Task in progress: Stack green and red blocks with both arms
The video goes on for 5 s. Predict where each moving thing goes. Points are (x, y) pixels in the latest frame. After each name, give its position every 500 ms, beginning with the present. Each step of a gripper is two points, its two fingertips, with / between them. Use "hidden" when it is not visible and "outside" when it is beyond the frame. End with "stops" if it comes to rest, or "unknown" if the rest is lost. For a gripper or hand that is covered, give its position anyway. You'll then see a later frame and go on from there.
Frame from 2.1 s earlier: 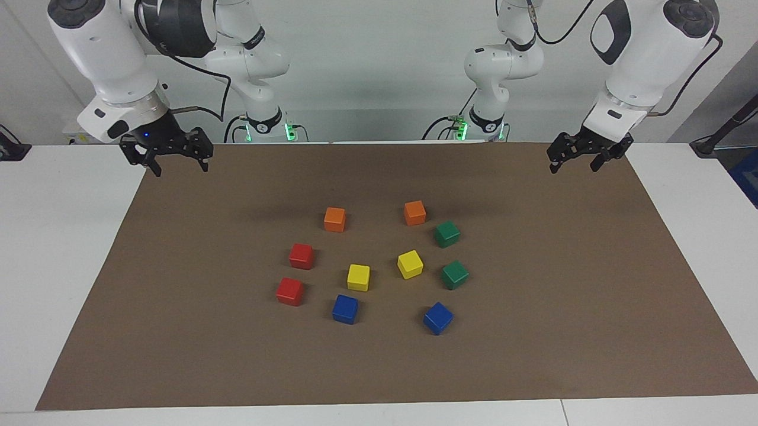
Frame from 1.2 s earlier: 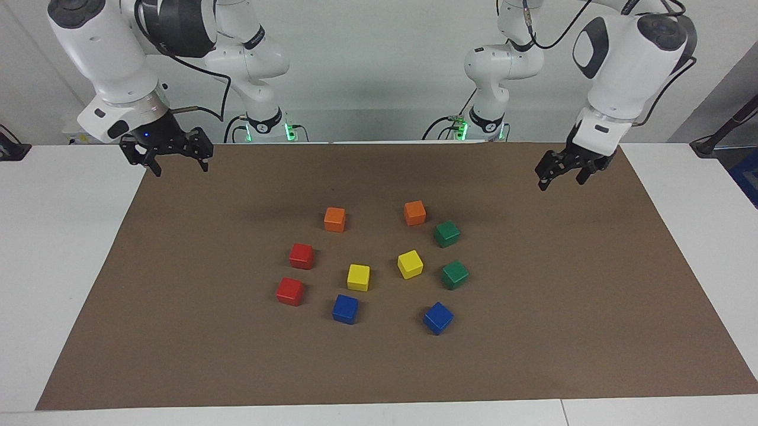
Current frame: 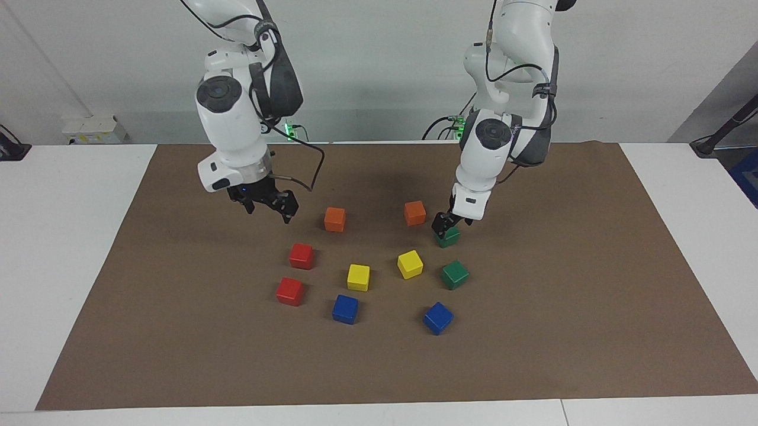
red block: (301, 256) (301, 256) (301, 257) (301, 257) (285, 256) (217, 252) (196, 255) (198, 264) stops
green block: (447, 233) (447, 234) (508, 234) (550, 240) (558, 250) stops
robot's left gripper: (439, 242)/(463, 230) (438, 245)/(455, 236) (489, 240)/(505, 234) (546, 247)/(564, 247) (548, 255)/(567, 255) (552, 254)/(569, 252) (551, 253)/(569, 252) (550, 255)/(581, 249) (486, 264)/(510, 246) (453, 279)/(475, 261) (453, 287)/(477, 269)
robot's right gripper: (273, 231)/(305, 241) (281, 250)/(311, 260) (283, 255)/(314, 262) (290, 259)/(315, 264) (292, 261)/(310, 264) (204, 254)/(224, 254) (188, 263)/(208, 263) (190, 268)/(210, 268) (178, 261)/(213, 261) (241, 264)/(276, 272) (264, 288)/(297, 296)

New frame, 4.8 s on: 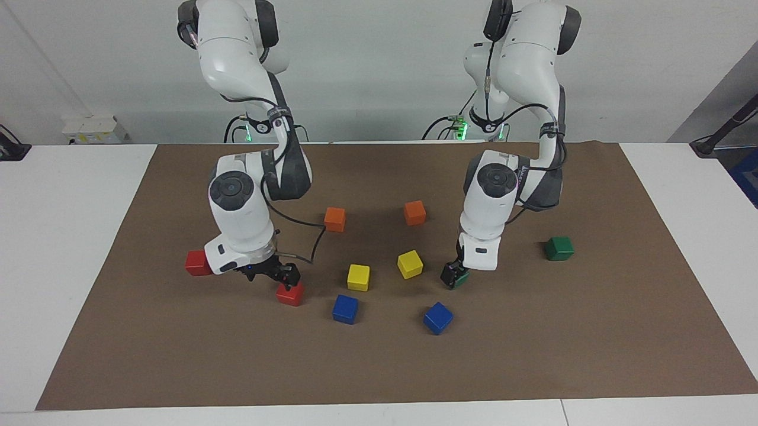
red block: (290, 291) (290, 292) (289, 293) (289, 294) (272, 287) (205, 260) (192, 256) stops
green block: (455, 275) (455, 275) (455, 275) (457, 272) (507, 248) (568, 231) (574, 234) (572, 237) stops
robot's left gripper: (454, 286)/(478, 268) (444, 285)/(469, 269) (443, 285)/(467, 269) (452, 278)/(465, 267) (519, 240)/(536, 232) (559, 232)/(578, 231) (561, 238)/(579, 236) (560, 240)/(578, 239) (559, 241)/(577, 239) stops
robot's right gripper: (254, 279)/(287, 288) (270, 294)/(304, 302) (274, 297)/(307, 305) (281, 299)/(302, 304) (269, 295)/(289, 298) (189, 260)/(211, 261) (189, 266)/(209, 267) (189, 265)/(209, 266) (187, 265)/(207, 266) (185, 264)/(207, 265) (179, 260)/(213, 261)

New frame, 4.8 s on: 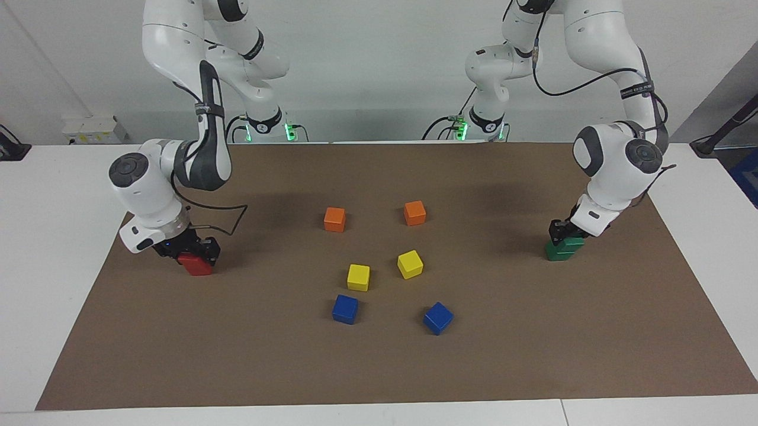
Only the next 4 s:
robot's left gripper: (557, 243)/(576, 241) (551, 239)/(582, 236) (571, 199)/(606, 195) (568, 172)/(604, 168) (558, 181)/(595, 180) (557, 183)/(593, 181) (557, 184)/(594, 182) (563, 176)/(601, 174) (563, 176)/(601, 174)
robot's right gripper: (181, 261)/(214, 262) (165, 245)/(202, 246) (169, 206)/(210, 202) (168, 171)/(209, 167) (155, 170)/(198, 167) (154, 166)/(197, 164) (156, 166)/(199, 163) stops

